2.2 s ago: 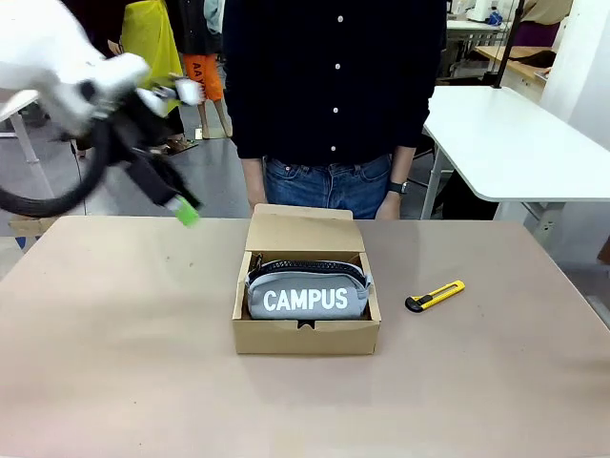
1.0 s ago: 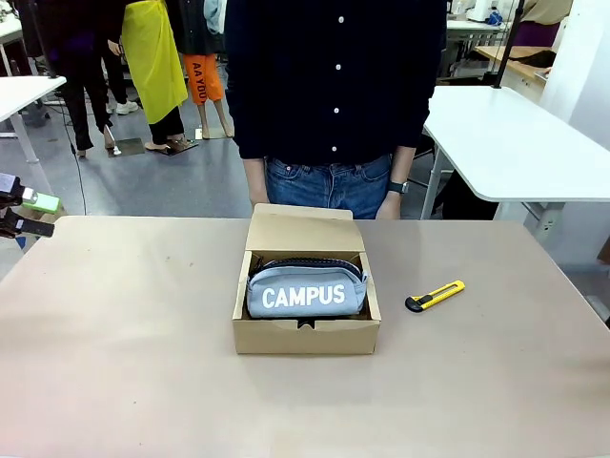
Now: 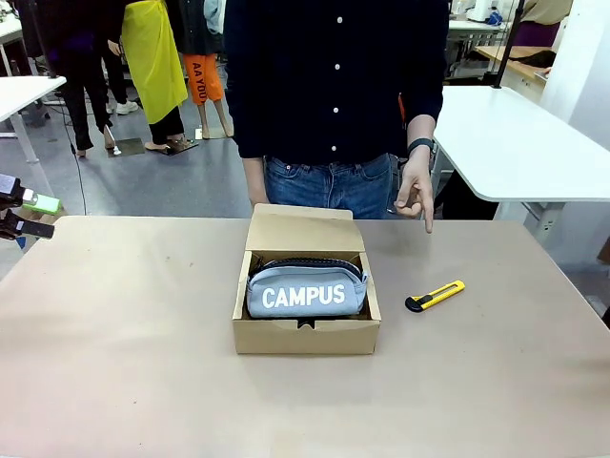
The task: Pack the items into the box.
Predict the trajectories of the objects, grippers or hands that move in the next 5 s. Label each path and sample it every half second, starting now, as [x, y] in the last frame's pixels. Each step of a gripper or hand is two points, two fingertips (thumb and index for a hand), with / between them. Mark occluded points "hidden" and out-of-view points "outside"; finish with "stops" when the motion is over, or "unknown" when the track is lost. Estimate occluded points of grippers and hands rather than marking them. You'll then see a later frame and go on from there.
robot's right gripper: outside outside [574, 256]/[578, 248] [475, 214]/[478, 244] [458, 252]/[499, 287] [453, 243]/[490, 278] [443, 254]/[479, 286] [438, 235]/[471, 264] [431, 224]/[462, 251] [430, 230]/[461, 257] [426, 261]/[456, 289]

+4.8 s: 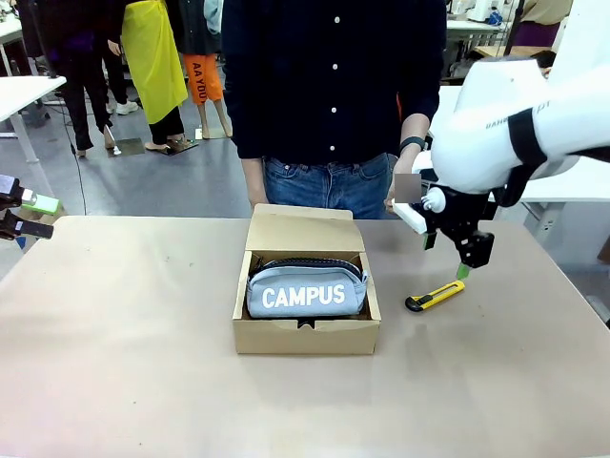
yellow utility knife: [435, 297] [435, 297] [435, 297] [435, 297] [437, 299] [439, 301] [465, 297] [501, 298] [474, 279] [426, 260] [357, 269]
hand on the left: [268, 226]/[262, 240] [267, 226]/[261, 240] [266, 226]/[260, 240] [261, 228]/[254, 242] [254, 229]/[248, 244] [248, 232]/[241, 247] [245, 234]/[239, 248] [248, 231]/[241, 245] [257, 229]/[251, 243] [265, 227]/[259, 241] outside
hand on the right: [388, 203]/[417, 232] [386, 203]/[416, 231] [384, 204]/[410, 231] [381, 202]/[401, 228] [371, 192]/[374, 205] [370, 216]/[373, 228] [370, 226]/[376, 240] [366, 226]/[371, 240] [372, 227]/[376, 241] stops
robot's right gripper: [430, 249]/[460, 277] [424, 268]/[453, 298] [419, 288]/[448, 318] [424, 300]/[443, 319] [427, 300]/[439, 313] [428, 301]/[438, 311] [447, 300]/[456, 309] [489, 296]/[498, 307] [483, 295]/[491, 306] [387, 255]/[388, 267] [297, 261]/[295, 272]

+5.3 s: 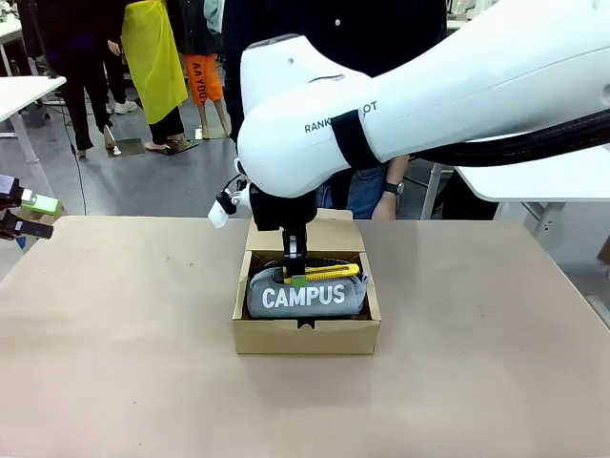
hand on the left: outside outside outside [267, 224]/[261, 238] [266, 223]/[260, 237] [264, 224]/[258, 238] [263, 224]/[257, 239] [270, 208]/[264, 222] [281, 184]/[276, 198] outside [304, 240]/[289, 264]
hand on the right: [373, 224]/[377, 239] [371, 223]/[375, 238] [369, 222]/[374, 237] [369, 221]/[373, 237] [368, 222]/[372, 237] [367, 223]/[371, 238] [366, 223]/[370, 239] [364, 207]/[369, 220] [361, 182]/[367, 193] outside [316, 234]/[337, 260]
robot's right gripper: [299, 272]/[298, 283] [299, 259]/[297, 290] [298, 261]/[297, 290] [319, 245]/[315, 276] [472, 269]/[467, 288] [600, 284]/outside [587, 287]/[606, 278] stops

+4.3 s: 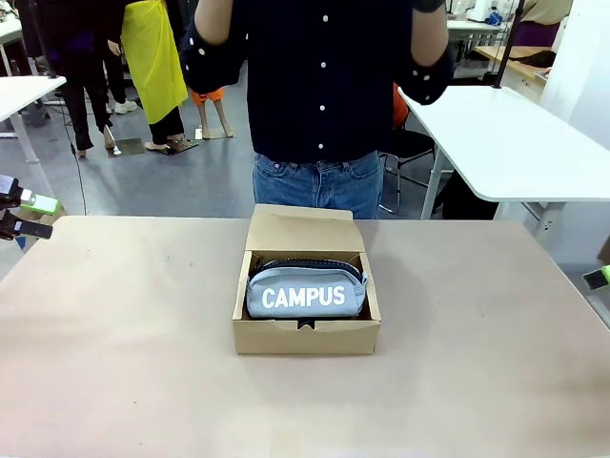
hand on the left: outside outside [303, 241]/[288, 265] [301, 241]/[287, 266] [293, 236]/[280, 259] [280, 227]/[271, 247] [265, 222]/[259, 238] [254, 227]/[246, 242] stops
hand on the right: outside outside [316, 234]/[336, 260] [315, 234]/[334, 260] [327, 230]/[342, 254] [348, 224]/[357, 244] [360, 219]/[365, 235] [349, 217]/[353, 234] [353, 217]/[357, 234] stops
robot's left gripper: [56, 209]/[52, 231] [56, 209]/[52, 231] [56, 209]/[52, 231] [61, 206]/[57, 229] [164, 171]/[158, 202] [197, 190]/[189, 221] [209, 196]/[200, 226] [250, 217]/[240, 246] [266, 203]/[260, 231] [270, 205]/[264, 234] [262, 195]/[260, 223]
robot's right gripper: [590, 286]/[608, 278] [590, 286]/[608, 278] [590, 286]/[608, 278] [584, 282]/[603, 272] [451, 213]/[449, 185] [418, 215]/[409, 188] [413, 215]/[402, 186] [370, 239]/[355, 212] [350, 247]/[337, 221] [350, 241]/[339, 214] [354, 227]/[346, 201]

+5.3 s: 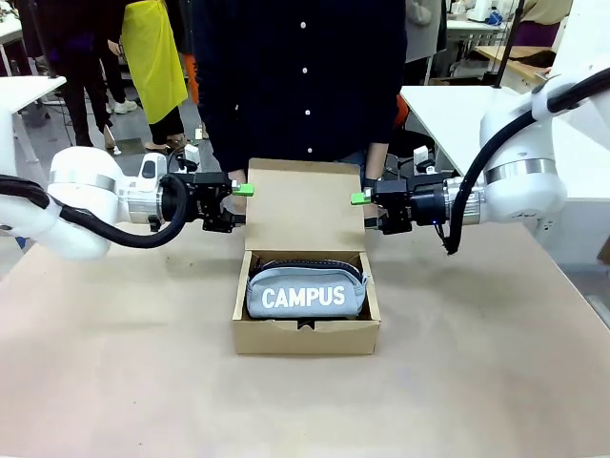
cardboard box with hinged lid: [306, 262] [306, 258] [306, 258] [306, 258] [307, 275] [307, 290] [307, 299] stops
hand on the left: [255, 228]/[249, 243] outside outside outside [271, 222]/[264, 239] stops
hand on the right: [358, 219]/[363, 236] [370, 221]/[376, 238] [371, 222]/[376, 239] [373, 223]/[377, 239] [371, 223]/[375, 239] [369, 223]/[374, 239] [367, 222]/[372, 239] stops
robot's left gripper: [254, 193]/[254, 219] [251, 198]/[252, 220] [253, 199]/[252, 222] [253, 200]/[254, 221] [251, 212]/[253, 220] [250, 237]/[252, 232] [251, 266]/[255, 254] [204, 265]/[215, 249] [178, 236]/[189, 220] [248, 248]/[256, 226] [281, 280]/[286, 257]
robot's right gripper: [358, 223]/[351, 199] [361, 222]/[353, 201] [361, 225]/[353, 204] [359, 223]/[351, 204] [357, 219]/[349, 211] [354, 250]/[347, 256] [361, 242]/[355, 252] [409, 225]/[406, 232] [414, 204]/[413, 210] [353, 241]/[350, 253] [348, 269]/[345, 288]

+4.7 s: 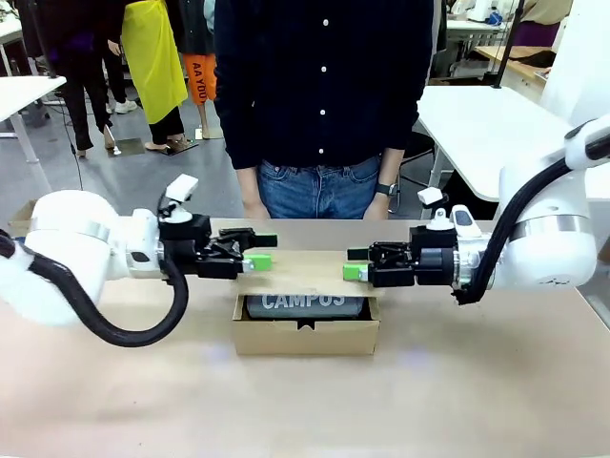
cardboard box with hinged lid: [307, 302] [307, 302] [307, 302] [307, 302] [307, 302] [307, 302] [307, 302] [307, 302] [307, 288] [309, 268] [318, 265]
grey CAMPUS pencil case: [307, 288] hidden hidden hidden hidden hidden hidden hidden hidden [306, 270] hidden
hand on the left: [270, 221]/[263, 239] [270, 221]/[263, 239] [270, 221]/[263, 239] [270, 221]/[263, 239] [270, 221]/[263, 239] [270, 221]/[263, 239] [271, 221]/[263, 239] [251, 232]/[245, 257] [262, 212]/[254, 236] [288, 180]/[275, 202] [270, 195]/[257, 233]
hand on the right: [364, 221]/[369, 239] [364, 221]/[369, 239] [364, 221]/[369, 239] [364, 221]/[369, 239] [364, 221]/[369, 239] [364, 221]/[369, 239] [361, 221]/[367, 239] [381, 232]/[381, 257] [392, 222]/[395, 244] [390, 199]/[400, 219] [374, 197]/[391, 238]
robot's left gripper: [272, 261]/[277, 239] [280, 292]/[286, 267] [277, 299]/[284, 274] [255, 284]/[265, 253] [156, 236]/[169, 215] [72, 284]/[85, 291] stops
robot's right gripper: [346, 256]/[342, 271] [349, 274]/[347, 294] [349, 279]/[346, 301] [364, 244]/[359, 266] [442, 203]/[440, 203] [541, 267]/[562, 252] [548, 284]/[568, 269] stops

